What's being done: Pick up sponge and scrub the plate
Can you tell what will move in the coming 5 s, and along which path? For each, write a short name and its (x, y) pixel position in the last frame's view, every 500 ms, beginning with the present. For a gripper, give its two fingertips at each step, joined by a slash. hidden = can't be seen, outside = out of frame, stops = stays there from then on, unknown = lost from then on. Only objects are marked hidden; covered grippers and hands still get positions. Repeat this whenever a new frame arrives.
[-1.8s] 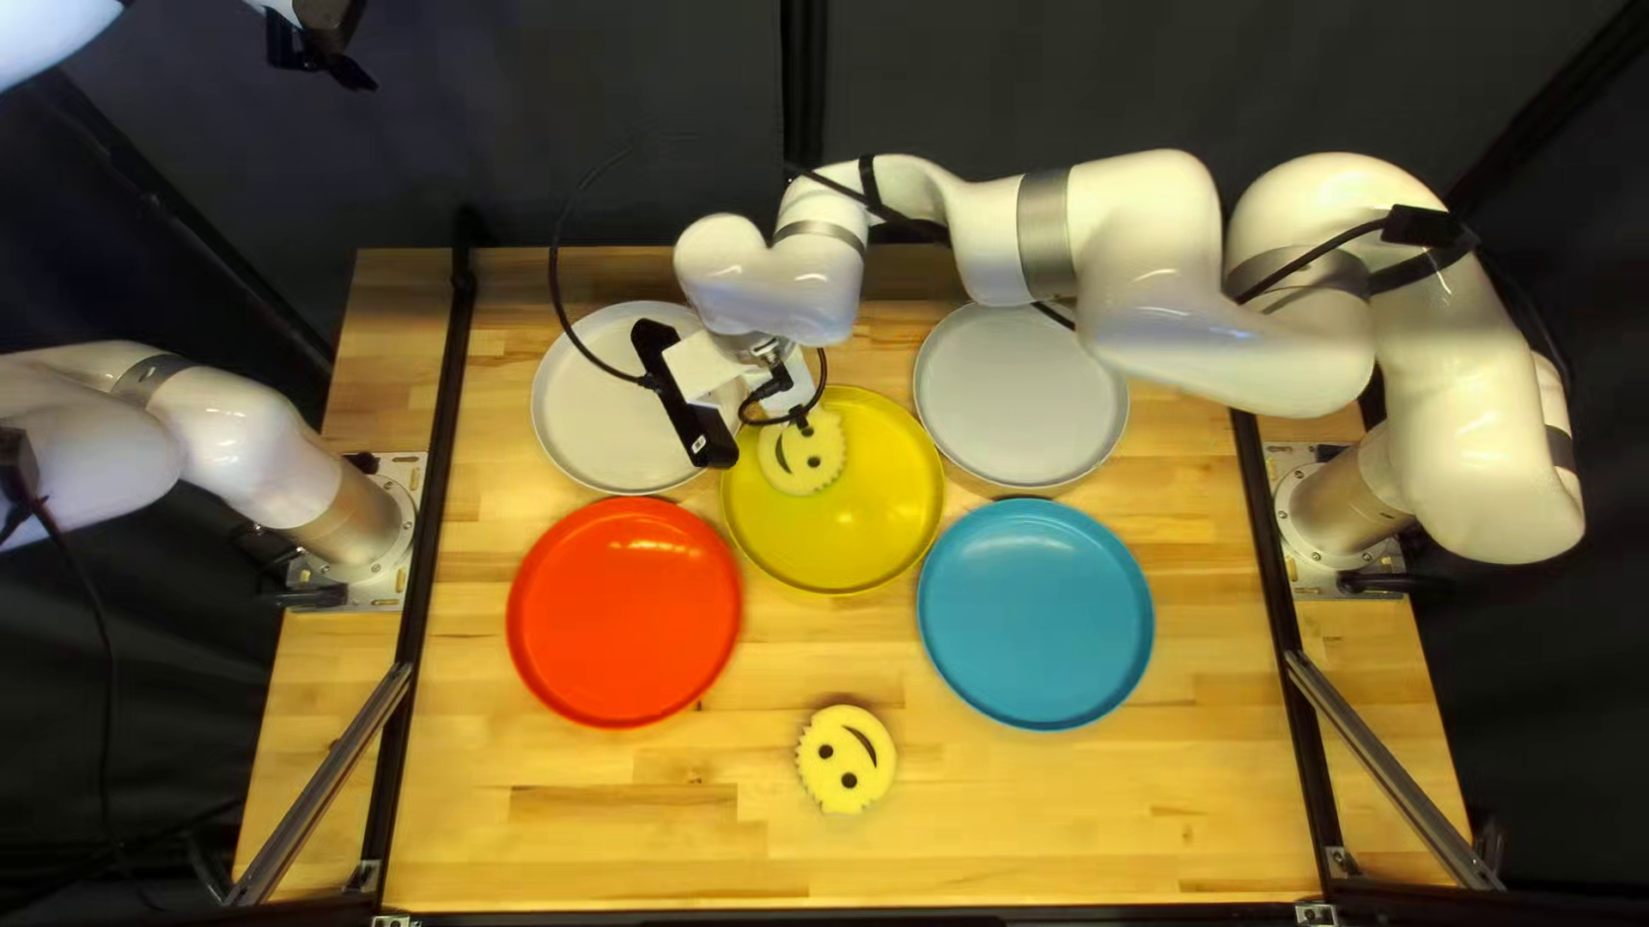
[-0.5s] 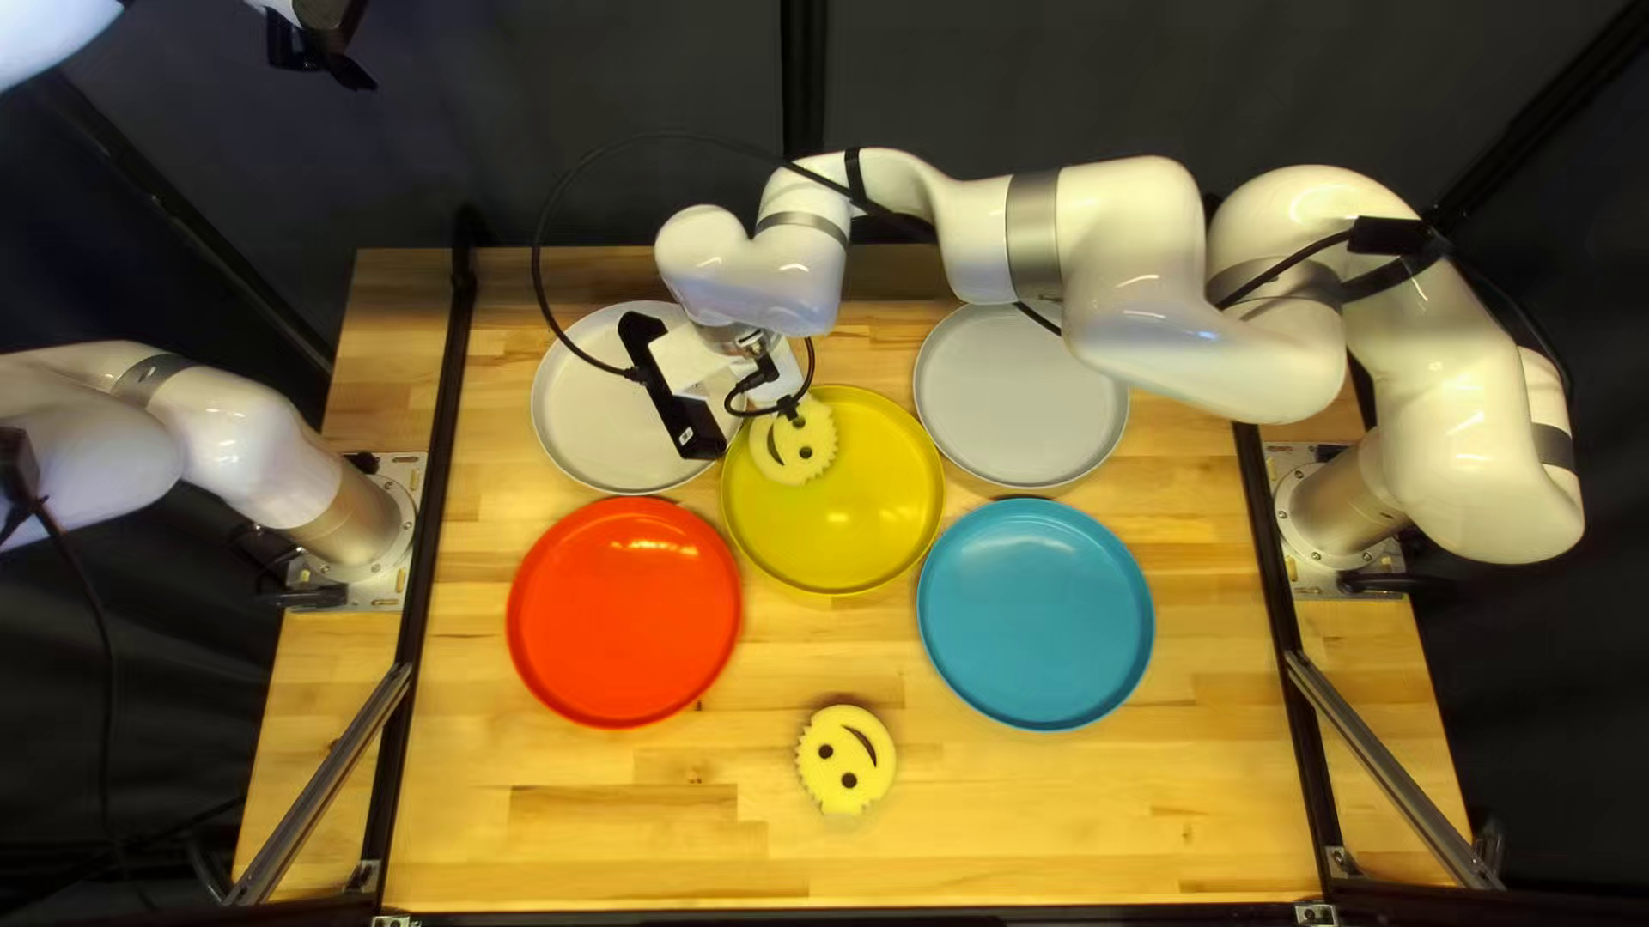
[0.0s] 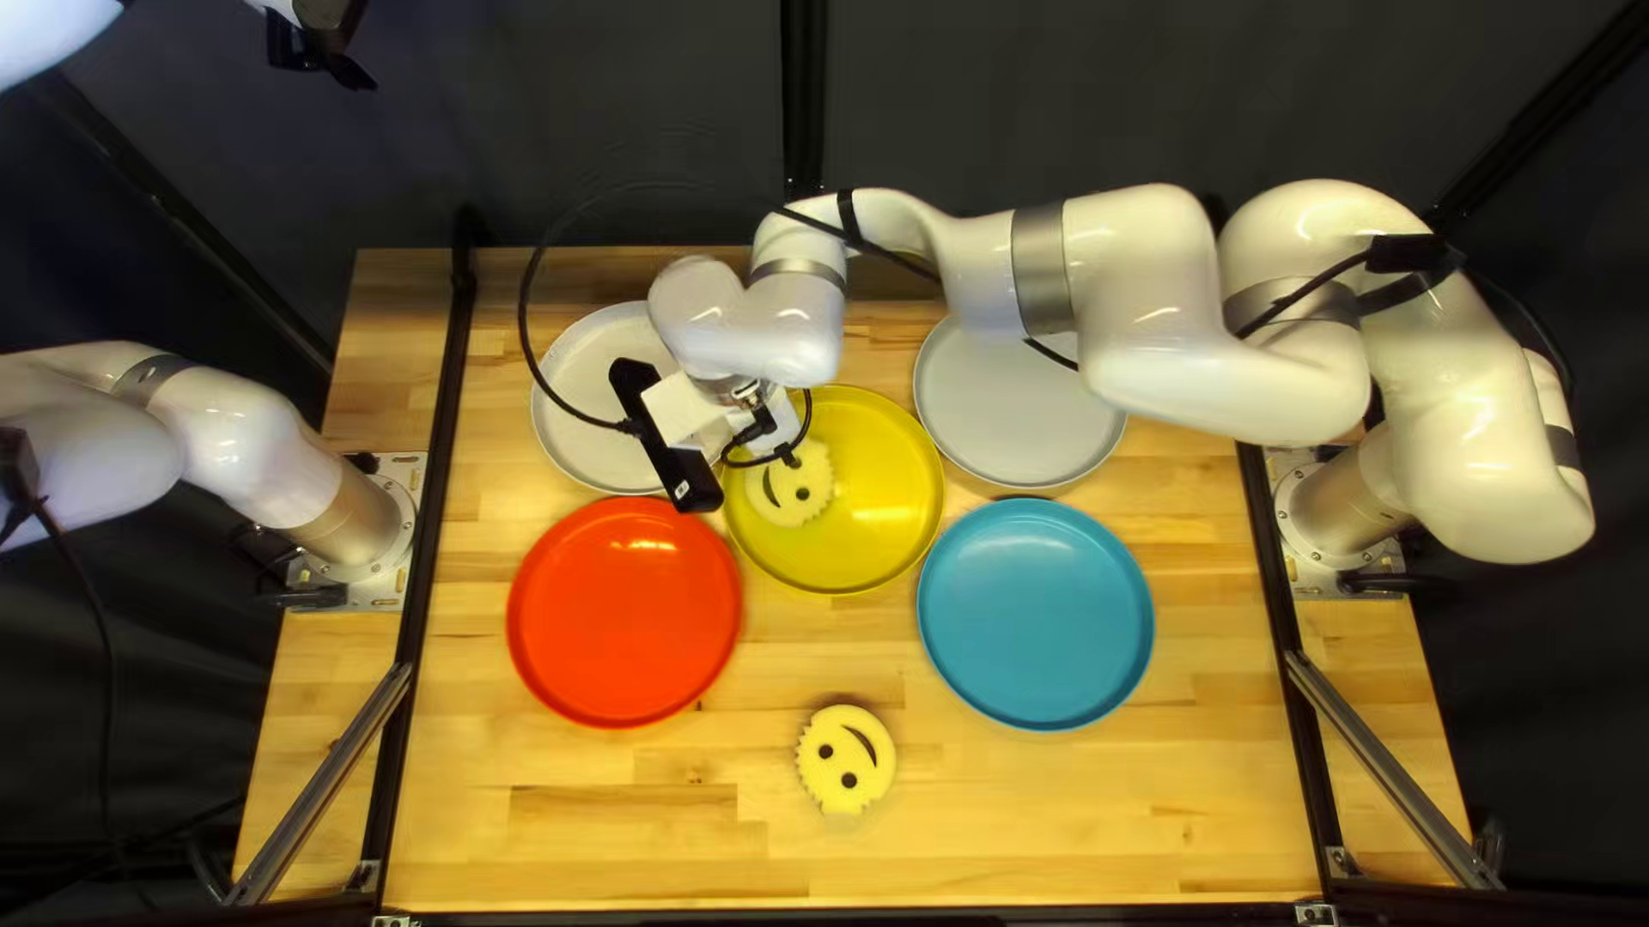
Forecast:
yellow and teal smiley sponge: (791, 481) (808, 509) (799, 448) (804, 449) (823, 480) (829, 463) (835, 446) (849, 475) (859, 480) (862, 439) (876, 469)
robot's right gripper: (780, 441)/(780, 441) (800, 474)/(800, 474) (792, 411)/(792, 411) (792, 409)/(792, 409) (822, 456)/(822, 456) (829, 441)/(829, 441) (834, 399)/(834, 399) (847, 433)/(847, 433) (854, 454)/(854, 454) (853, 390)/(853, 390) (870, 427)/(870, 427)

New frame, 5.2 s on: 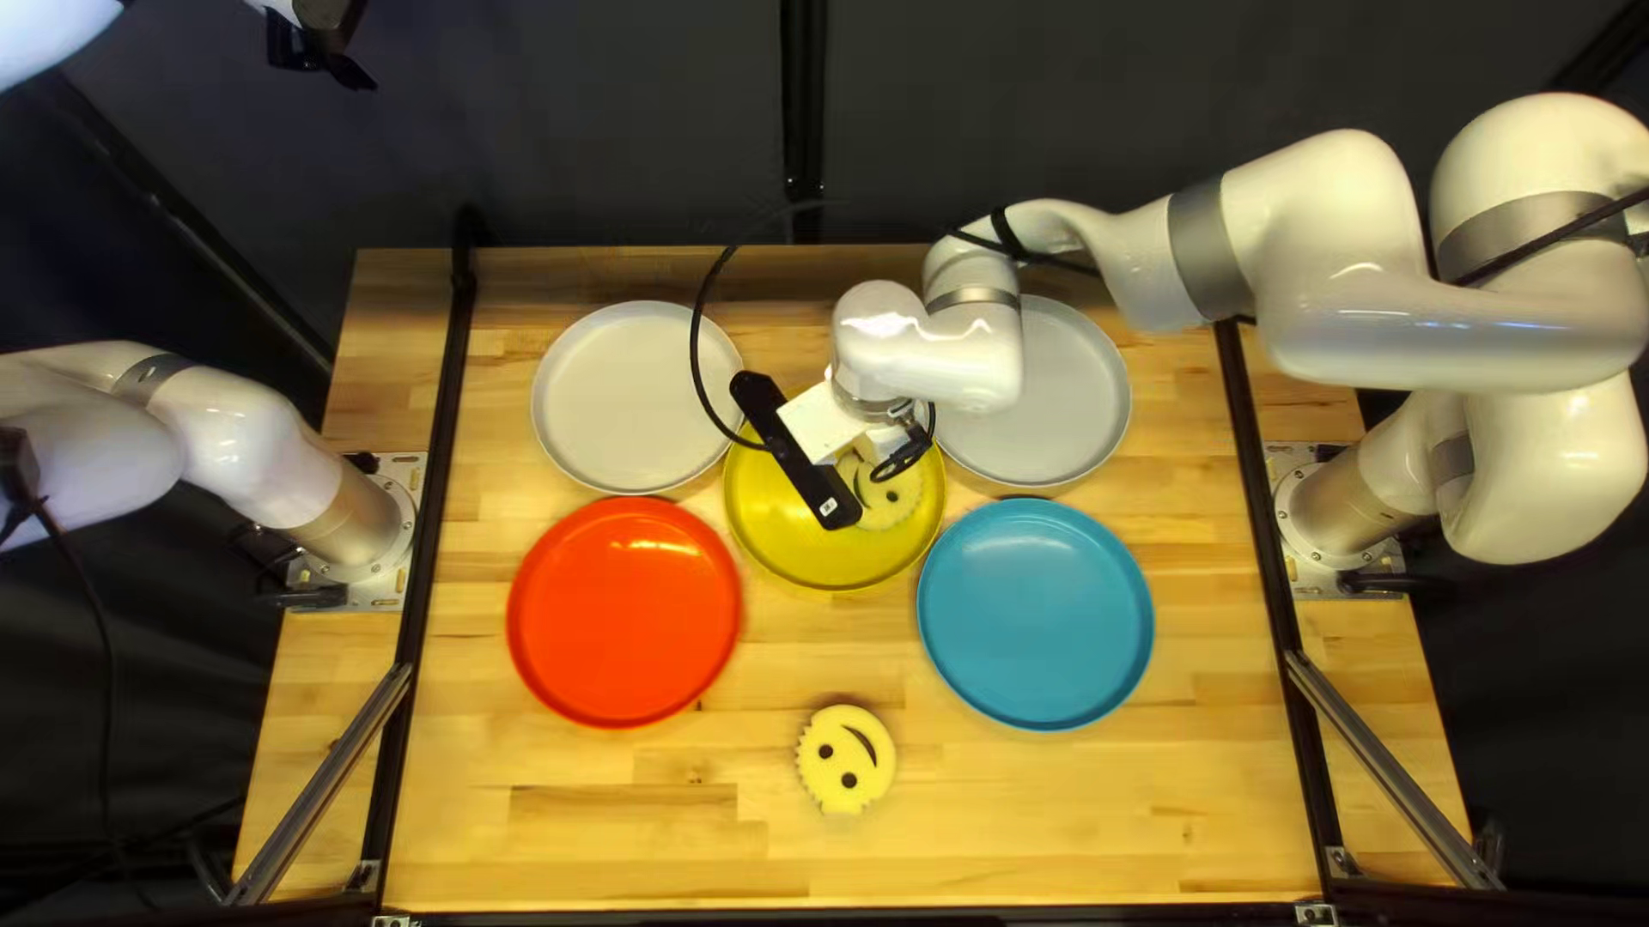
yellow and teal smiley sponge: (881, 487) (880, 501) (860, 403) (850, 335) (852, 318) stops
robot's right gripper: (870, 444)/(870, 444) (873, 464)/(873, 464) (856, 354)/(856, 354) (851, 283)/(851, 283) (867, 293)/(841, 236) (944, 277)/(923, 215) (1111, 222)/(1097, 154) (1290, 181)/(1274, 106) (1367, 185)/(1354, 105) (1408, 187)/(1393, 107) (1410, 188)/(1395, 107)

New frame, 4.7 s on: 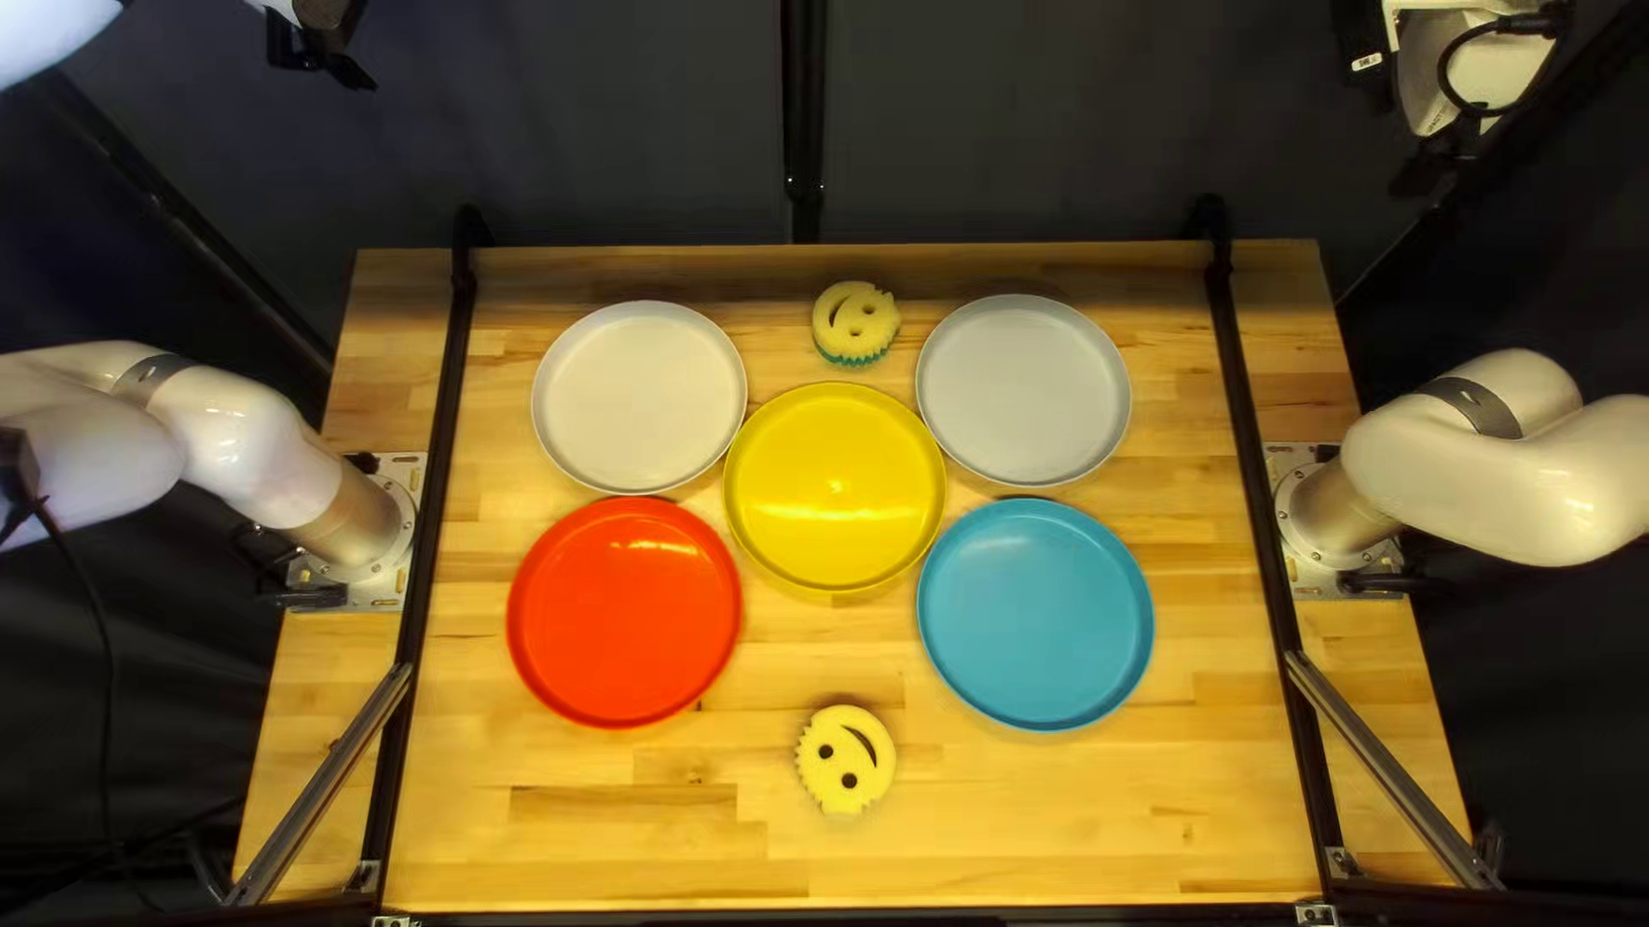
robot's left gripper: outside/(359, 80) outside/(359, 80) outside/(359, 80) (533, 132)/(485, 219) (648, 245)/(591, 320) (710, 342)/(656, 421) (790, 485)/(731, 561) (823, 573)/(759, 645) (841, 680)/(764, 740) (840, 688)/(766, 749) (851, 741)/(778, 795)

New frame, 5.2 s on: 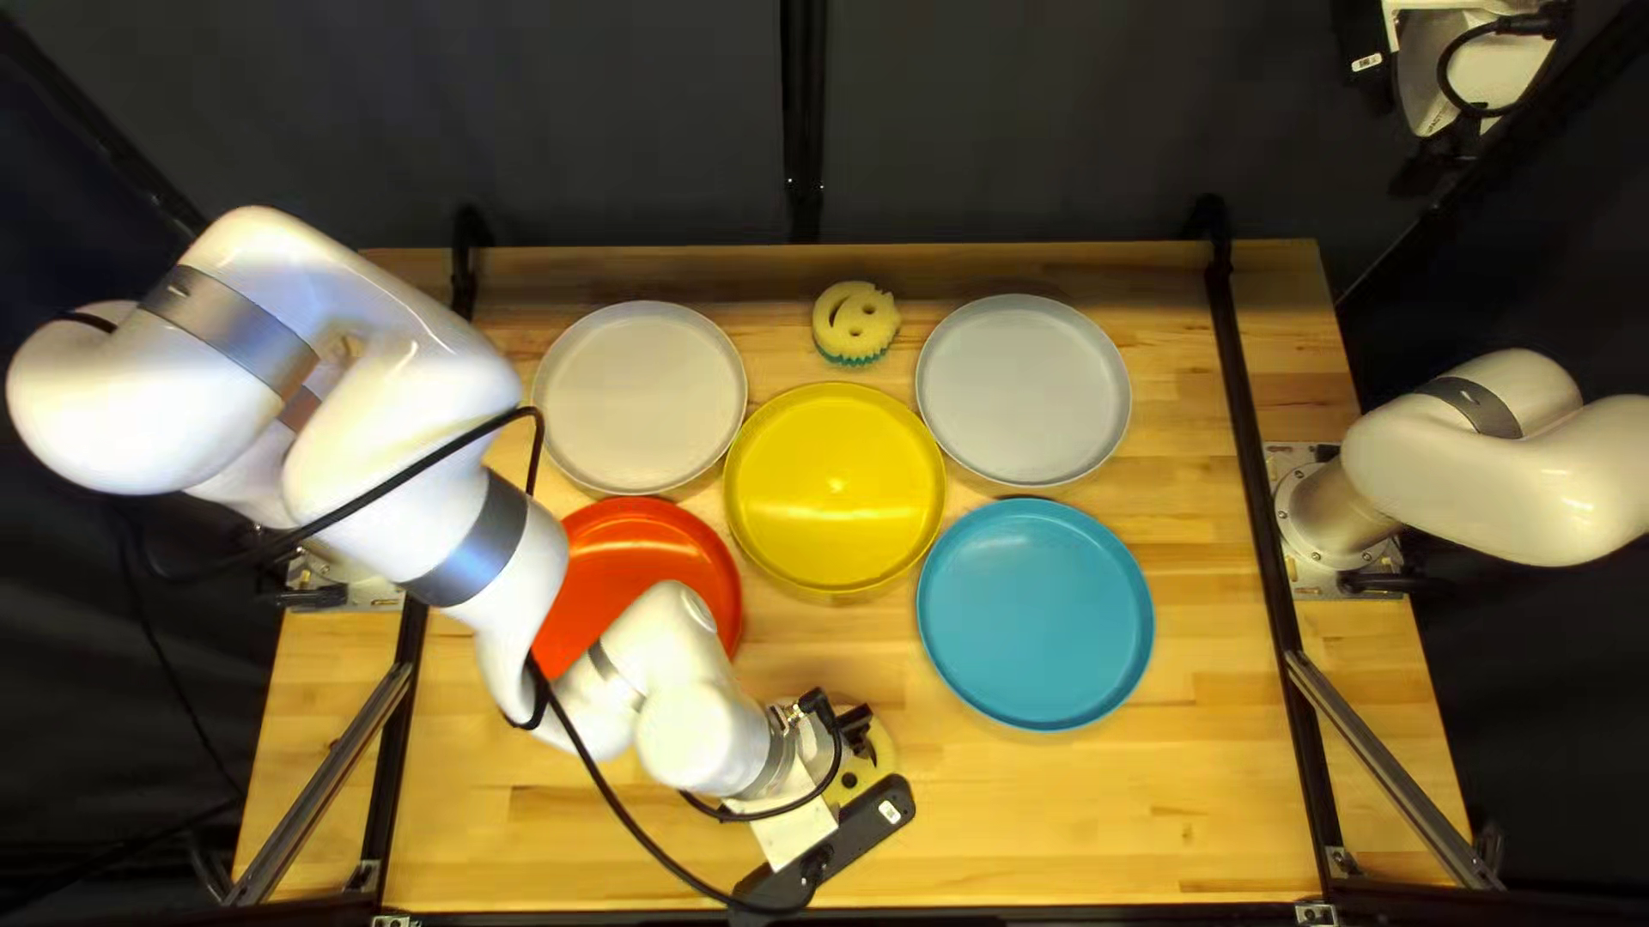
robot's left gripper: (855, 743)/(782, 795) (825, 732)/(751, 787) (813, 726)/(741, 781) (823, 730)/(752, 784) (812, 748)/(782, 770) (800, 760)/(800, 760) (800, 760)/(800, 760) (831, 733)/(759, 784) (841, 736)/(769, 786) (804, 760)/(804, 760) (799, 757)/(799, 757)

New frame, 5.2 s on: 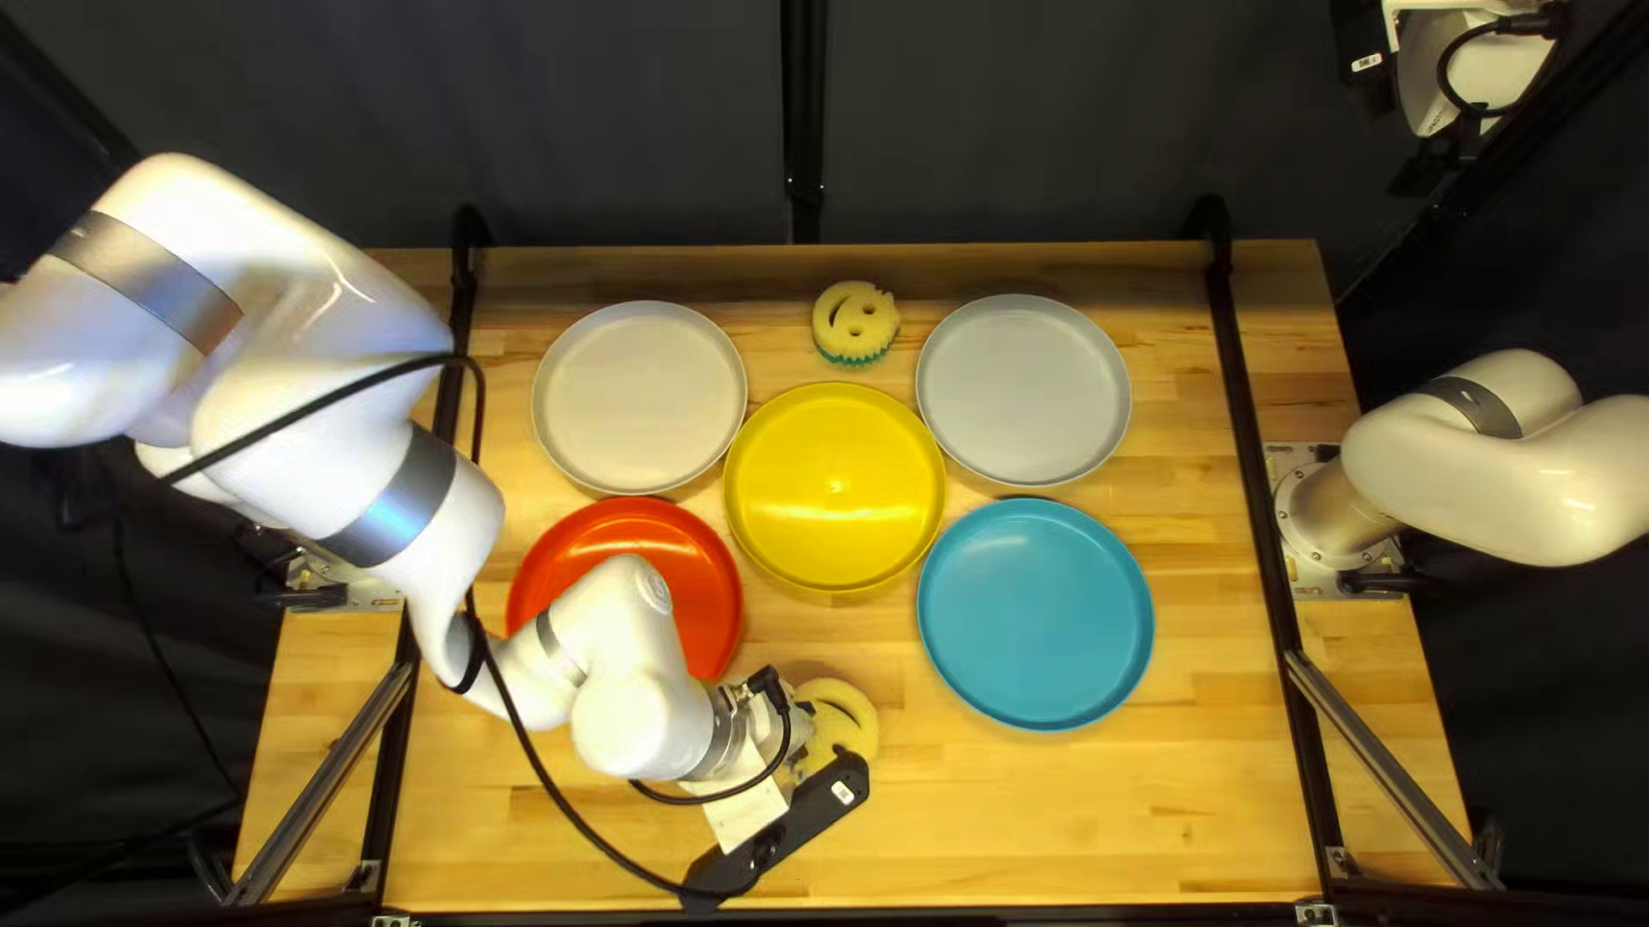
yellow and blue smiley sponge: (830, 729) (771, 694) (717, 661) (679, 637) (659, 611) (664, 561) (653, 594) (642, 638) (627, 644) (615, 640) (603, 636)
robot's left gripper: (791, 744)/(791, 744) (738, 704)/(738, 704) (678, 679)/(678, 679) (650, 649)/(650, 649) (636, 631)/(636, 631) (630, 569)/(630, 569) (619, 596)/(619, 596) (610, 670)/(610, 670) (600, 601)/(600, 601) (589, 582)/(589, 582) (567, 648)/(567, 648)

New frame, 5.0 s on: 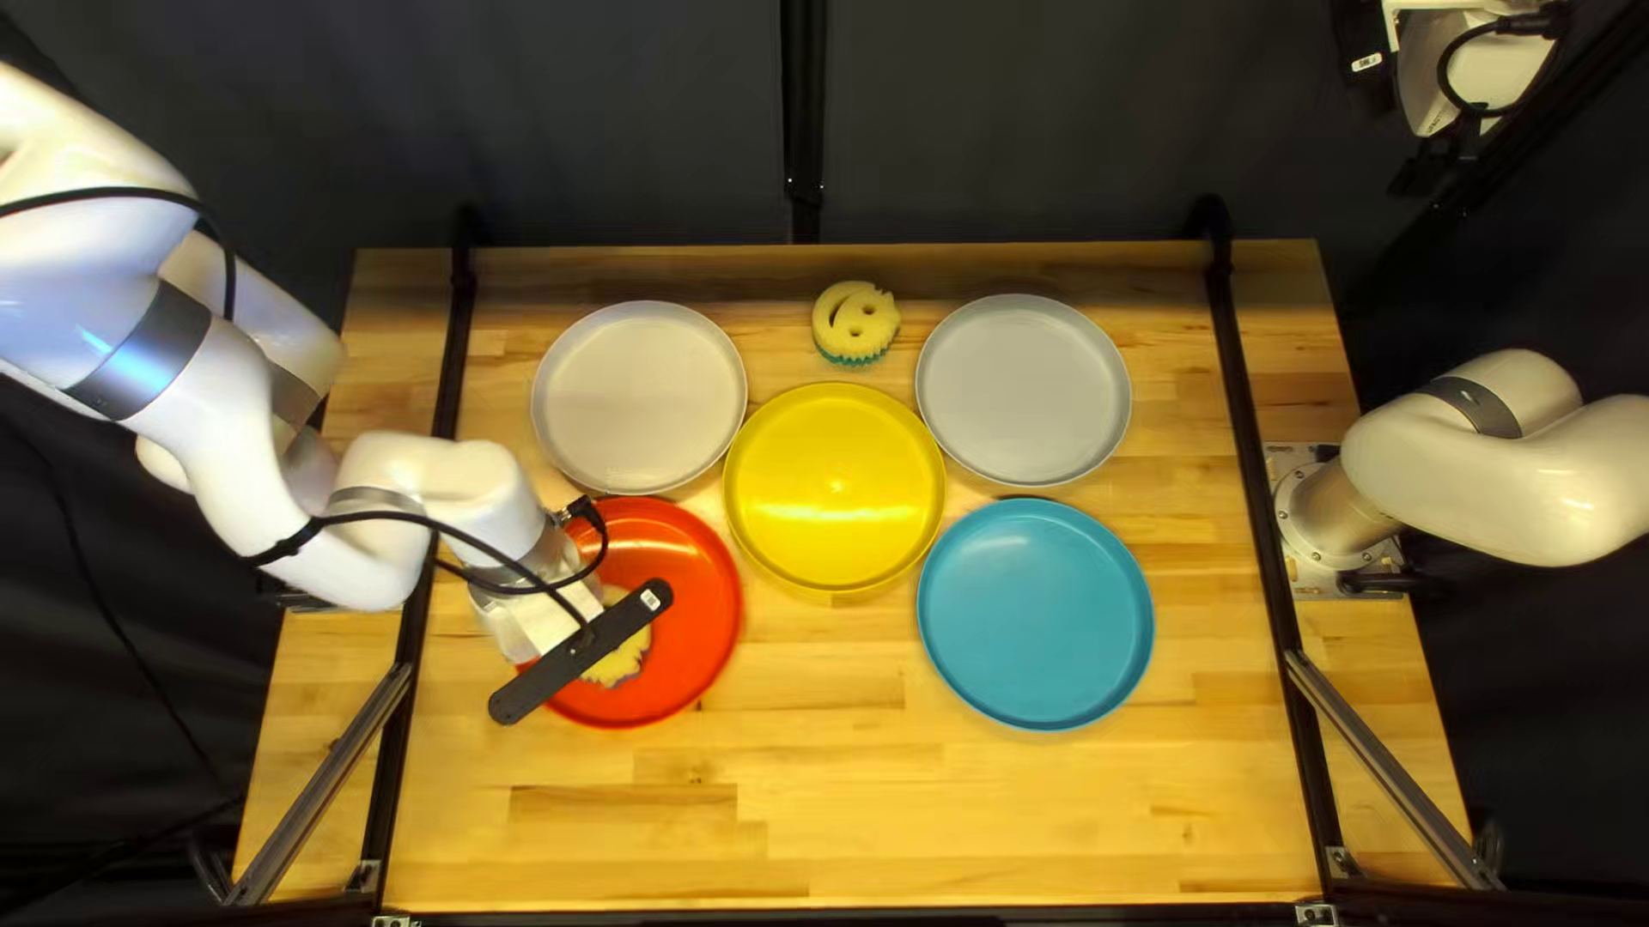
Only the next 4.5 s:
yellow and blue smiley sponge: (603, 636) (590, 613) (604, 600) (624, 579) (637, 528) (649, 478) (654, 448) (668, 410) (675, 392) (652, 435)
robot's left gripper: (568, 647)/(568, 647) (548, 630)/(548, 630) (561, 597)/(561, 597) (607, 648)/(607, 648) (618, 586)/(618, 586) (616, 480)/(616, 480) (618, 459)/(618, 459) (644, 419)/(644, 419) (668, 393)/(668, 393) (623, 444)/(623, 444)

